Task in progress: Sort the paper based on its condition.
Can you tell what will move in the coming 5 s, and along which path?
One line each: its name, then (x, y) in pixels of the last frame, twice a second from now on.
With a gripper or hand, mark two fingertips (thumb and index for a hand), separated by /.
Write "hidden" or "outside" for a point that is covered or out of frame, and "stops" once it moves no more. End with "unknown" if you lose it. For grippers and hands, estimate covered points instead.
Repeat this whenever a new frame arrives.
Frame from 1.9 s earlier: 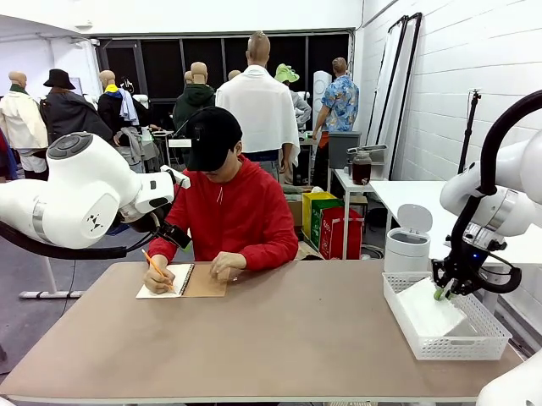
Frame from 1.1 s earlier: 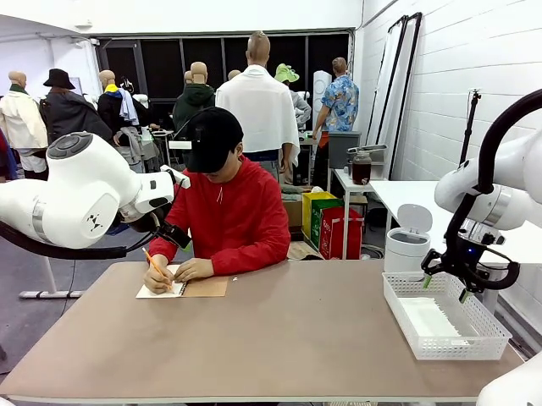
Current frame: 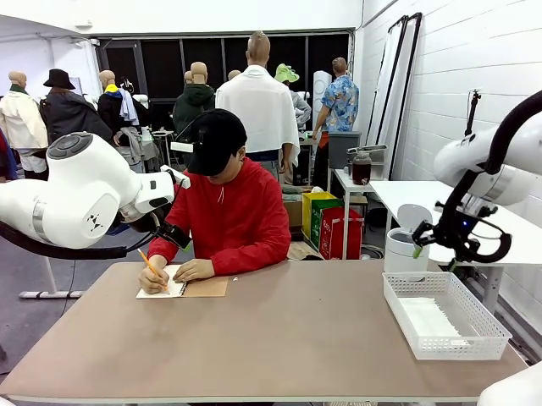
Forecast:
orange pencil: (153, 270) (152, 270) (152, 270) (152, 270) (152, 270) (146, 270) (145, 270) (143, 271) (141, 270) (139, 269) (137, 269)
hand on the left: (164, 282)/(162, 288) (163, 282)/(160, 288) (161, 282)/(158, 288) (160, 282)/(158, 288) (160, 282)/(158, 288) (155, 282)/(153, 288) (153, 282)/(151, 288) (150, 282)/(147, 288) (148, 282)/(146, 288) (146, 282)/(143, 289) (144, 283)/(141, 289)
robot's right gripper: (447, 270)/(416, 257) (422, 252)/(395, 245) (412, 247)/(386, 242) (409, 241)/(383, 239) (379, 212)/(356, 219) (369, 222)/(349, 232) stops

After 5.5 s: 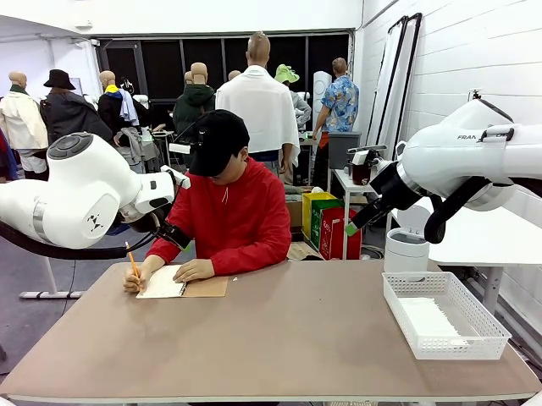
white paper sheet: (165, 282) (165, 282) (165, 282) (165, 282) (165, 281) (166, 279) (167, 277) (171, 270) (174, 262) (168, 264) (175, 255)
orange pencil: (135, 268) (139, 267) (191, 250) (228, 269) (244, 278) stops
hand on the left: (141, 283)/(138, 289) (142, 277)/(136, 283) (191, 255)/(185, 263) (177, 275)/(163, 286) (174, 286)/(161, 295) (178, 286)/(169, 295) (183, 283)/(175, 294) (194, 272)/(188, 282) (202, 260)/(196, 267) (186, 269)/(180, 280) (191, 259)/(185, 270)
hand on the right: (181, 271)/(173, 279) (181, 271)/(174, 279) (198, 250)/(197, 258) (228, 265)/(233, 268) (237, 273)/(247, 274) (222, 273)/(228, 279) (200, 273)/(195, 287) (196, 274)/(188, 289) stops

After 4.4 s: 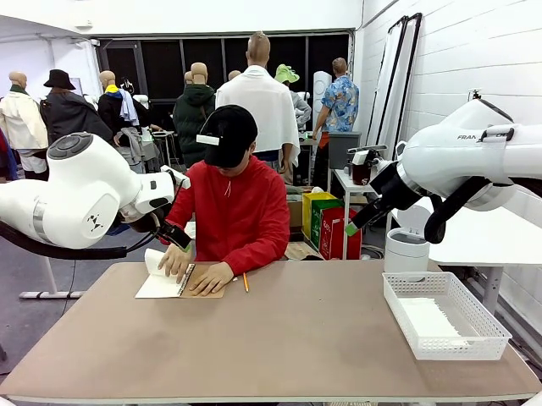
white paper sheet: (166, 266) (174, 257) (179, 249) (185, 222) (195, 241) (201, 239) (206, 240) (208, 234) (218, 228) (252, 226) (276, 228)
hand on the left: (185, 271)/(179, 282) (191, 263)/(185, 274) (194, 243)/(188, 253) (198, 216)/(194, 225) (197, 230)/(201, 236) (182, 241)/(180, 245) (185, 245)/(181, 252) (188, 242)/(185, 249) (188, 250)/(185, 259) (200, 244)/(198, 255) (200, 244)/(198, 255)
hand on the right: (197, 276)/(189, 289) (197, 276)/(189, 289) (197, 276)/(189, 289) (197, 276)/(189, 289) (206, 252)/(203, 260) (212, 246)/(215, 251) (216, 247)/(222, 251) (229, 240)/(224, 247) (238, 234)/(232, 240) (264, 228)/(256, 235) (280, 225)/(273, 236)

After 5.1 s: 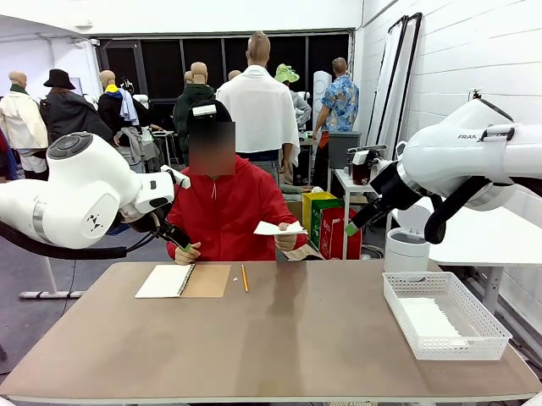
white paper sheet: (280, 228) (287, 232) (290, 234) (293, 235) (295, 235) (295, 235) (296, 235) (296, 236) (297, 236) (298, 235) (328, 239)
hand on the right: (283, 225)/(276, 237) (288, 228)/(281, 240) (290, 230)/(284, 243) (292, 231)/(285, 243) (292, 231)/(285, 244) (292, 231)/(285, 244) (292, 231)/(286, 244) (293, 232)/(286, 244) (293, 231)/(286, 244) (293, 229)/(286, 244) (259, 256)/(262, 263)
robot's right gripper: (368, 222)/(348, 231) (368, 240)/(343, 232) (365, 244)/(342, 225) (366, 245)/(342, 226) (347, 250)/(327, 224) (329, 253)/(316, 224) (324, 249)/(312, 220) (319, 248)/(312, 231) (313, 240)/(312, 238) (312, 235)/(312, 234) (336, 225)/(336, 225)

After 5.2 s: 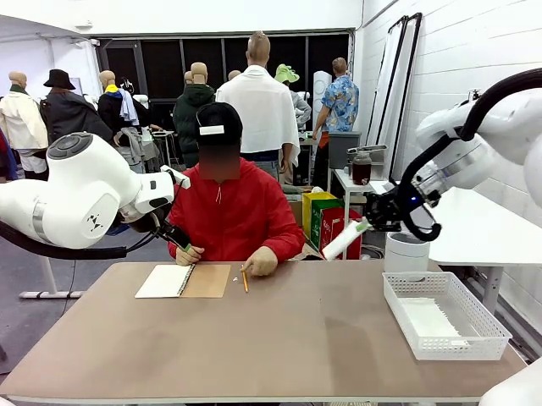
white paper sheet: (343, 240) (366, 243) (365, 244) (383, 255) (400, 273) (410, 285) (417, 295) (424, 304) (429, 308) (429, 314) (430, 318)
orange pencil: (246, 278) (229, 267) (169, 245) (149, 258) (151, 269) stops
hand on the left: (203, 250)/(200, 257) (209, 252)/(203, 259) (174, 251)/(168, 259) (161, 269)/(161, 276) (163, 279)/(162, 286) (167, 281)/(167, 287) (170, 282)/(169, 288) (170, 282)/(168, 289) (167, 282)/(165, 289) (164, 282)/(163, 289) (162, 282)/(160, 289)
hand on the right: (241, 270)/(250, 272) (229, 255)/(233, 263) (202, 244)/(205, 251) (191, 266)/(188, 278) (185, 273)/(180, 287) stops
robot's right gripper: (356, 230)/(356, 230) (379, 233)/(379, 233) (379, 234)/(379, 234) (399, 248)/(398, 248) (412, 266)/(412, 266) (431, 280)/(431, 280) (435, 295)/(435, 294) (444, 299)/(444, 299) (448, 302)/(447, 302) (462, 305)/(443, 299) (474, 299)/(440, 289)

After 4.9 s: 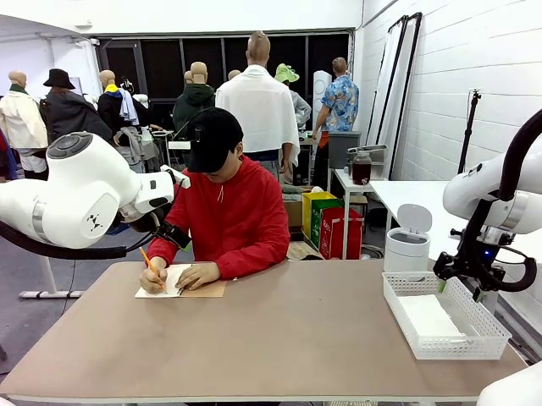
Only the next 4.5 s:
orange pencil: (153, 270) (152, 270) (150, 270) (149, 270) (147, 270) (145, 270) (141, 270) (138, 268) stops
hand on the left: (163, 282)/(161, 289) (160, 282)/(158, 289) (158, 282)/(156, 289) (157, 282)/(154, 289) (155, 282)/(153, 289) (153, 282)/(150, 288) (149, 281)/(147, 288) (147, 281)/(144, 288) stops
robot's right gripper: (473, 301)/(441, 291) (475, 295)/(440, 285) (474, 296)/(440, 286) (453, 260)/(421, 254) (421, 237)/(393, 242) (415, 238)/(389, 242) (405, 227)/(380, 234) (375, 207)/(351, 219) (363, 209)/(342, 224) (363, 209)/(342, 223)

